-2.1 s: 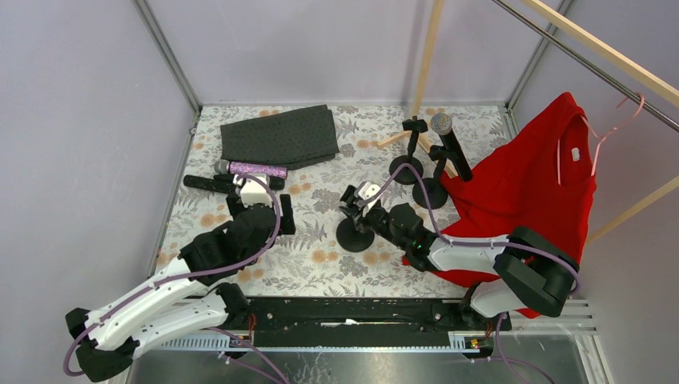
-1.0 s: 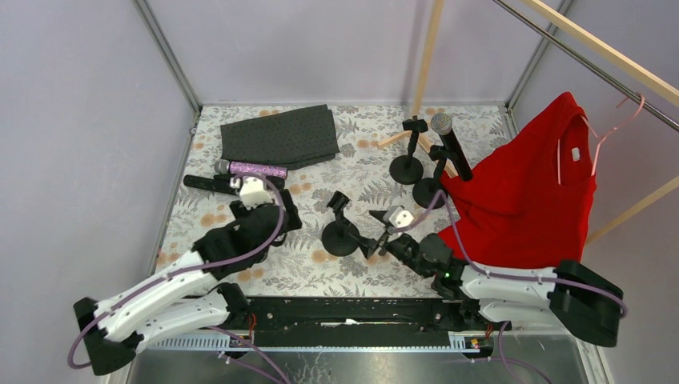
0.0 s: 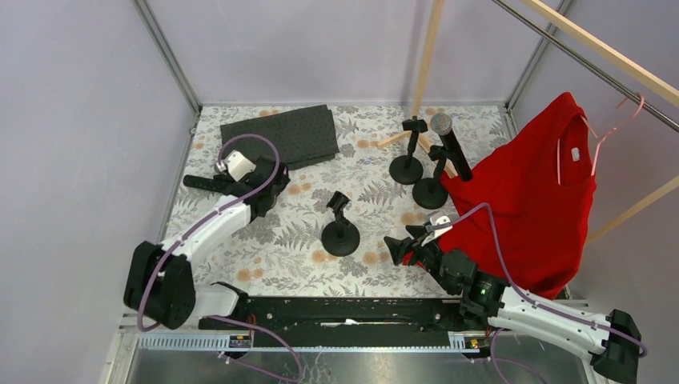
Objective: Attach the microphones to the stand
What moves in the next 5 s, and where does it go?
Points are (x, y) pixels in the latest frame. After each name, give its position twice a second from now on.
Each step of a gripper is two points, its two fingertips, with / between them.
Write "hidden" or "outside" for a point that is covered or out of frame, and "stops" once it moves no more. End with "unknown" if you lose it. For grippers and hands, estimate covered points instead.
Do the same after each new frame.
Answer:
black microphone with white ring: (250, 180) (250, 180) (250, 180) (250, 180) (250, 180) (253, 180) hidden hidden (269, 177) (270, 169) (277, 145)
robot's left gripper: (257, 200)/(277, 178) (261, 193)/(277, 174) (264, 191)/(278, 175) (266, 191)/(278, 177) (268, 192)/(279, 179) (269, 194)/(279, 183) (267, 189)/(278, 178) (270, 184)/(282, 173) (274, 177)/(285, 167) (277, 177)/(289, 169) (278, 143)/(293, 138)
robot's right gripper: (385, 237)/(405, 226) (389, 237)/(410, 227) (393, 236)/(415, 226) (396, 236)/(419, 227) (396, 237)/(419, 228) (396, 237)/(419, 228) (395, 237)/(419, 228) (395, 238)/(419, 228) (395, 236)/(419, 227) (395, 235)/(420, 224) (381, 231)/(404, 206)

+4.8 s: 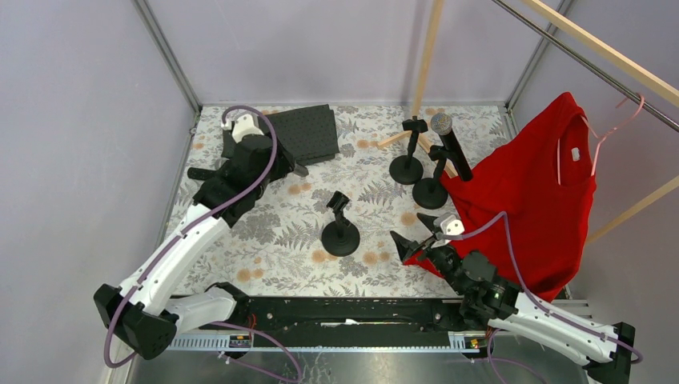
black microphone with white ring: (271, 163) (286, 126) (305, 136) (314, 141) (322, 146) (344, 147) (382, 138) (385, 145) (379, 145) stops
robot's left gripper: (277, 161)/(290, 155) (283, 120)/(299, 118) (299, 125)/(314, 127) (309, 132)/(322, 136) (314, 135)/(326, 139) (310, 126)/(334, 137) (302, 128)/(323, 148) (334, 153)/(346, 181) (349, 158)/(363, 186) (357, 164)/(369, 191) (362, 174)/(369, 190)
robot's right gripper: (391, 231)/(416, 214) (362, 225)/(381, 191) (333, 192)/(350, 156) (321, 172)/(337, 138) (322, 155)/(330, 139) (332, 154)/(339, 140) (365, 136)/(378, 128) (369, 130)/(377, 127) (361, 134)/(369, 131) (356, 136)/(363, 134) (354, 137)/(360, 134)

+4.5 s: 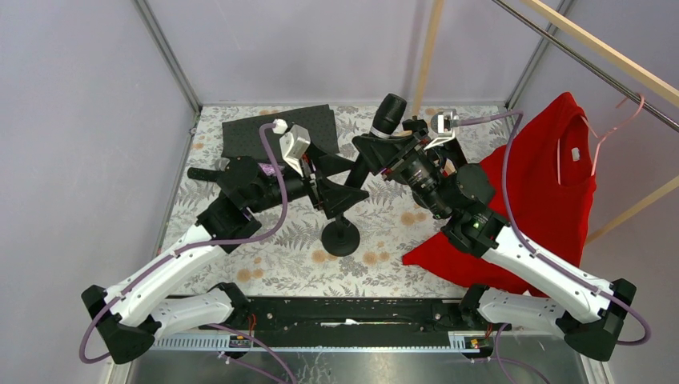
black microphone with white ring: (376, 145) (376, 147) (376, 149) (377, 153) (382, 162) (385, 165) (413, 173) (429, 182) (432, 185) stops
robot's left gripper: (357, 164)/(369, 191) (362, 174)/(369, 190) (364, 178)/(369, 187) (365, 183)/(370, 193) (366, 194)/(370, 203) (361, 193)/(368, 208) (335, 182)/(357, 201) (332, 188)/(357, 202) (337, 185)/(364, 186) (317, 195)/(340, 175) (322, 204)/(342, 180)
robot's right gripper: (356, 136)/(363, 134) (354, 137)/(360, 134) (355, 142)/(366, 137) (376, 152)/(390, 144) (369, 155)/(383, 150) (370, 158)/(378, 155) (404, 160)/(414, 157) (420, 171)/(431, 169) (419, 175)/(431, 173) stops

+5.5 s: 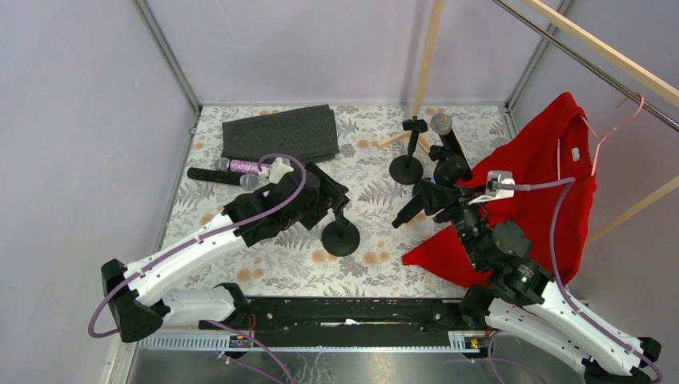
black round-base microphone stand: (341, 227) (341, 227) (341, 227) (339, 225) (350, 230) (364, 235) (363, 232) stops
black microphone with white ring: (431, 191) (434, 194) (436, 195) (436, 196) (438, 198) (440, 201) stops
robot's left gripper: (327, 210)/(345, 188) (329, 211)/(345, 193) (332, 211)/(349, 194) (333, 206)/(347, 195) (338, 206)/(355, 204) (367, 221)/(381, 224) (363, 217)/(378, 222) (360, 207)/(376, 212) (353, 200)/(378, 209) (351, 197)/(375, 211) (337, 207)/(356, 223)
robot's right gripper: (421, 179)/(433, 178) (423, 182)/(434, 181) (426, 183)/(437, 182) (427, 184)/(438, 183) (428, 185)/(439, 184) (432, 188)/(443, 188) stops

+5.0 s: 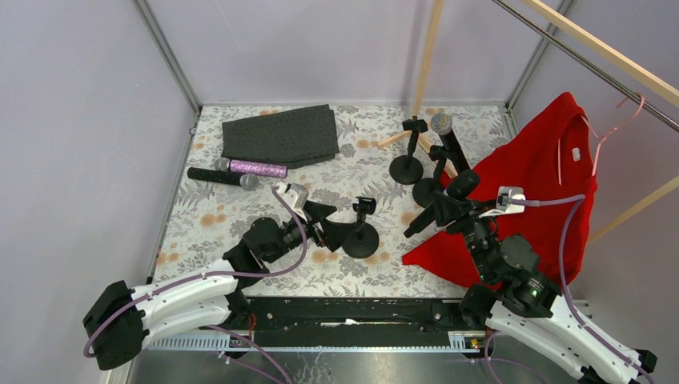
black round-base microphone stand: (361, 230) (361, 230) (361, 230) (361, 230) (361, 230) (363, 229) (367, 237) (367, 244) stops
black microphone with white ring: (442, 203) (441, 203) (440, 203) (439, 203) (438, 203) (437, 203) (436, 201) (433, 202) (430, 204) stops
robot's left gripper: (337, 207)/(356, 223) (348, 205)/(365, 228) (355, 207)/(370, 226) (359, 201)/(373, 215) (367, 204)/(376, 213) (372, 202)/(378, 209) (377, 209)/(381, 215) (378, 224)/(382, 237) (365, 219)/(379, 240) (364, 220)/(381, 236) (370, 218)/(379, 225)
robot's right gripper: (434, 191)/(445, 190) (432, 191)/(444, 190) (431, 191)/(443, 190) (430, 191)/(441, 191) (429, 192)/(440, 191) (428, 192)/(439, 191) (426, 191)/(437, 188) (415, 200)/(424, 192) stops

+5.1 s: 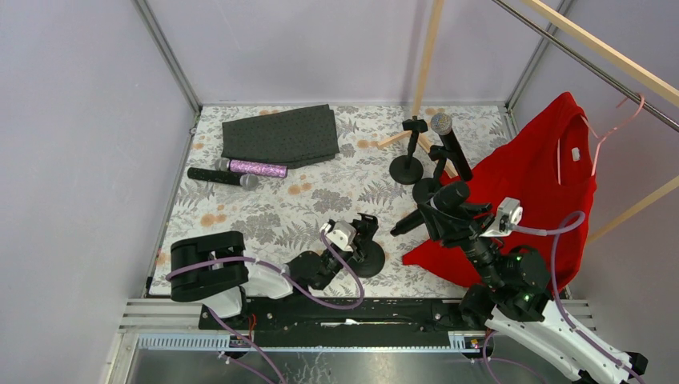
black round-base microphone stand: (365, 248) (363, 255) (361, 262) stops
black microphone with white ring: (431, 208) (417, 216) (402, 224) (391, 230) (385, 232) (380, 235) (378, 237) (377, 237) (376, 236) (372, 239) (365, 241)
robot's left gripper: (371, 219)/(378, 224) (369, 226)/(374, 232) (370, 233)/(374, 240) (372, 238)/(374, 245) (370, 237)/(373, 244) (369, 235)/(372, 241) (369, 232)/(373, 238) (370, 233)/(373, 239) (371, 236)/(374, 242) (364, 235)/(368, 242) (362, 235)/(365, 241)
robot's right gripper: (419, 202)/(428, 193) (408, 217)/(416, 204) (384, 236)/(388, 219) (374, 233)/(378, 215) (371, 237)/(375, 219) (366, 239)/(369, 222) (364, 240)/(368, 223) (362, 240)/(366, 223) (360, 239)/(364, 222) (356, 244)/(359, 228) (347, 244)/(351, 228)

